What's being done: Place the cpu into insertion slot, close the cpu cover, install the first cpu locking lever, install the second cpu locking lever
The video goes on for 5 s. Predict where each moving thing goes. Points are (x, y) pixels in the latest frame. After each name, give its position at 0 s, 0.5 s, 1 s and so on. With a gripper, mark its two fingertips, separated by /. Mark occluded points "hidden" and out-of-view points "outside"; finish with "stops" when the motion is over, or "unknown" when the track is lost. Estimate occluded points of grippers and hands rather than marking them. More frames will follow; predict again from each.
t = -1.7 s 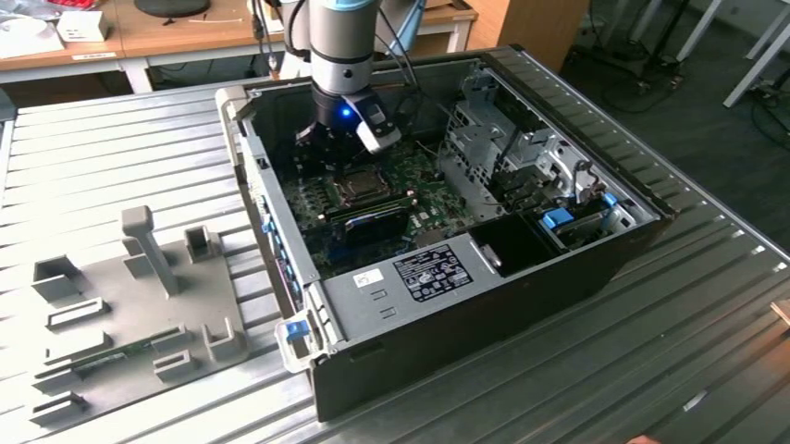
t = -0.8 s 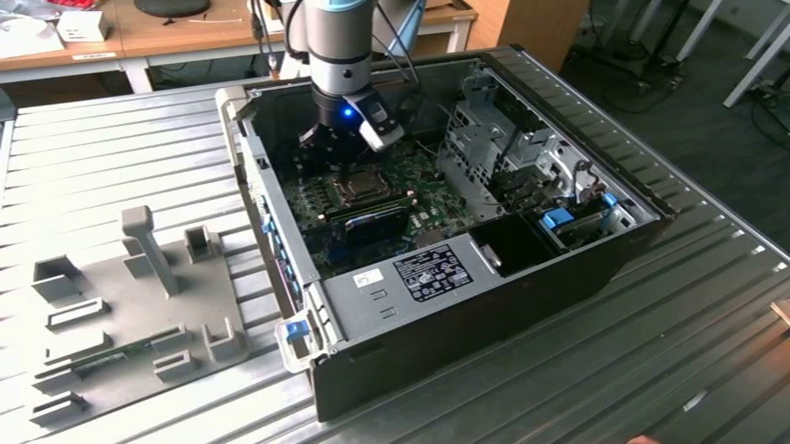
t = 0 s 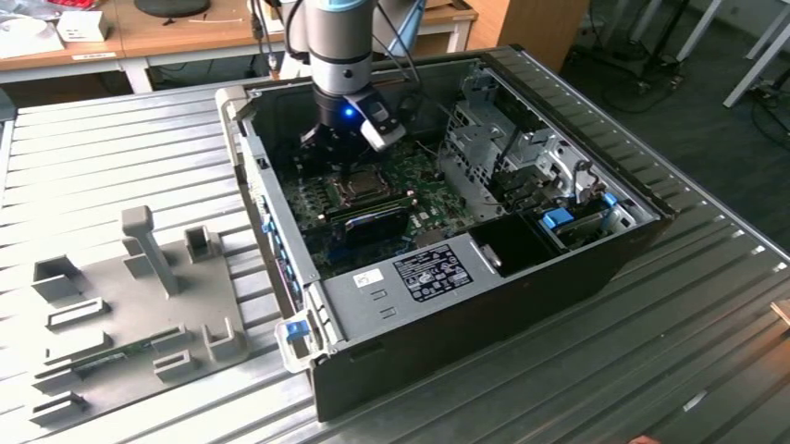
gripper: (347, 175)/(346, 175) (351, 174)/(351, 174) (357, 173)/(357, 173) (358, 172)/(358, 172) (359, 174)/(359, 174) (361, 176)/(360, 176) (361, 174)/(360, 174) stops

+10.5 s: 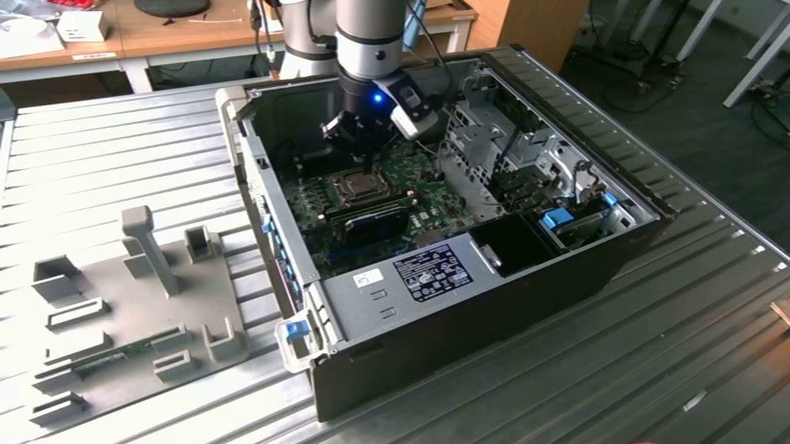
gripper: (367, 170)/(367, 170) (371, 175)/(370, 175) (371, 176)/(371, 176) (371, 176)/(371, 176) (369, 177)/(368, 177) (365, 179)/(365, 179) (361, 181)/(361, 181) (359, 183)/(359, 183) (360, 186)/(359, 186) (358, 188)/(358, 188) (356, 191)/(355, 191)

